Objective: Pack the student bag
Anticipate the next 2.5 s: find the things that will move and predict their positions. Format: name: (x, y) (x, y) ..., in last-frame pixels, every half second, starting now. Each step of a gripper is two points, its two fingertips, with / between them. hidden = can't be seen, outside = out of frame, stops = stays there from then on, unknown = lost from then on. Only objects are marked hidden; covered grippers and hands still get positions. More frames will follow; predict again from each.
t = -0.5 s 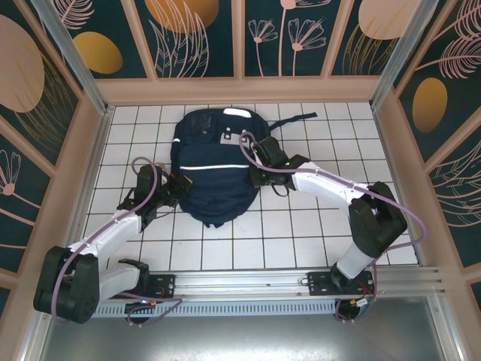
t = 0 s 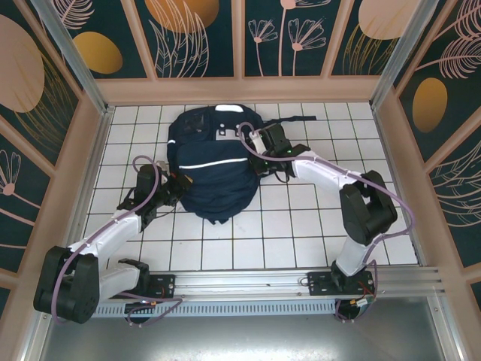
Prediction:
navy backpack: (216, 160) (222, 159) (225, 163) (228, 167) stops
left gripper: (192, 183)/(188, 187) (201, 181)/(198, 185) (193, 164)/(191, 170) (185, 147)/(185, 156) (141, 153)/(102, 178) (142, 162)/(104, 183)
right gripper: (253, 170)/(251, 165) (268, 166)/(265, 161) (263, 161)/(262, 154) (259, 155)/(258, 147) (298, 138)/(338, 137) (328, 159)/(368, 171)

